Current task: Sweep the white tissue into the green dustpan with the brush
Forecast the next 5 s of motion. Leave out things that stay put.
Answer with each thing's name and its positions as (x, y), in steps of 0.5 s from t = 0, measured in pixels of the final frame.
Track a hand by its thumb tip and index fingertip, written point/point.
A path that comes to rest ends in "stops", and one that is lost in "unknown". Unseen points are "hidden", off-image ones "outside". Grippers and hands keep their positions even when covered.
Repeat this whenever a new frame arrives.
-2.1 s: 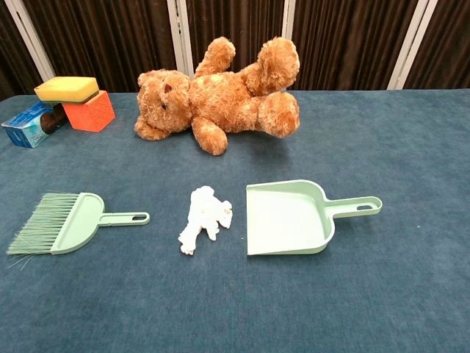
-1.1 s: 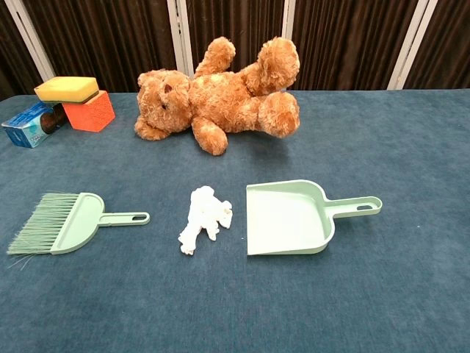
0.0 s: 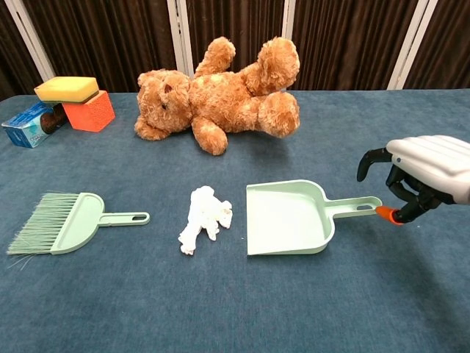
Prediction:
green hand brush: (71, 224) (71, 224) (71, 224) (71, 224) (71, 224) (71, 224) (71, 224) (71, 224) (73, 222) (86, 215) (117, 203)
green dustpan: (297, 217) (297, 217) (297, 217) (296, 214) (296, 211) (302, 208) (305, 208) (306, 208) (309, 208) (314, 209) (318, 203)
left robot hand: outside outside outside outside (21, 188)/(54, 143) (66, 209)/(90, 175) (102, 227)/(117, 204) (108, 230)/(121, 210) (113, 229)/(123, 210) (125, 215)/(131, 199) (148, 193)/(153, 173)
right robot hand: (377, 210)/(360, 179) (364, 220)/(352, 195) (358, 218)/(347, 194) (355, 218)/(348, 197) (355, 213)/(349, 194) (360, 210)/(354, 191) (362, 210)/(356, 190) (364, 209)/(358, 190) (367, 208)/(361, 190) (372, 205)/(364, 187) (377, 196)/(368, 178)

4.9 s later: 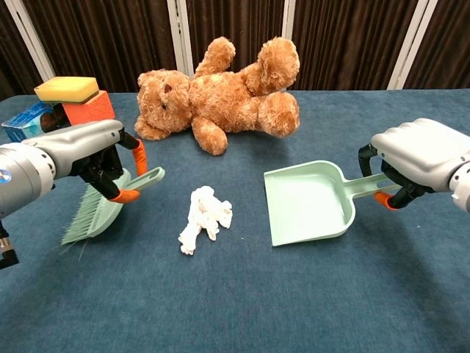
green hand brush: (105, 203) (158, 203) (187, 207) (215, 206) (272, 177) (249, 163) (229, 162) (277, 161) (268, 137) (201, 99) (185, 129)
green dustpan: (317, 201) (322, 207) (325, 207) (323, 213) (324, 214) (321, 217) (319, 219) (322, 219) (323, 218) (320, 221) (318, 229)
long twisted white tissue: (195, 219) (195, 219) (196, 220) (208, 222) (245, 209) (244, 215) (247, 222) (287, 222) (294, 218) (288, 216) (288, 223)
crumpled white tissue wad: (217, 217) (217, 217) (217, 217) hidden (262, 214) (261, 214) (275, 217) (316, 223) (328, 223) (323, 224) (321, 232)
left robot hand: (137, 194)/(142, 175) (187, 191)/(190, 170) (218, 196)/(220, 175) (249, 191)/(248, 169) (296, 157)/(292, 134) (267, 145)/(264, 120) (242, 145)/(241, 120) (291, 142)/(287, 117) (280, 120)/(276, 93) (206, 85)/(206, 60) (186, 110)/(187, 87)
right robot hand: (376, 195)/(368, 177) (380, 198)/(370, 181) (383, 198)/(374, 181) (381, 202)/(371, 185) (383, 204)/(372, 186) (379, 206)/(368, 189) (377, 210)/(366, 191) (380, 210)/(370, 192) (382, 209)/(371, 190) (379, 212)/(369, 193) (377, 224)/(366, 204)

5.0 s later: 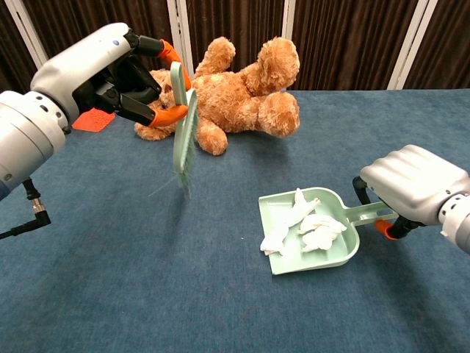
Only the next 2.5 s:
green hand brush: (185, 129) (166, 110) (138, 153) (82, 183) (97, 218) (97, 218)
long twisted white tissue: (288, 223) (278, 218) stops
left robot hand: (186, 110)/(187, 87) (165, 90)/(167, 68) (125, 138)/(134, 120) (68, 176)/(127, 102) (29, 161)/(76, 71) outside
right robot hand: (377, 224)/(366, 204) (381, 201)/(342, 150) (410, 179)/(371, 124) (433, 167)/(393, 109) (460, 152)/(426, 90) outside

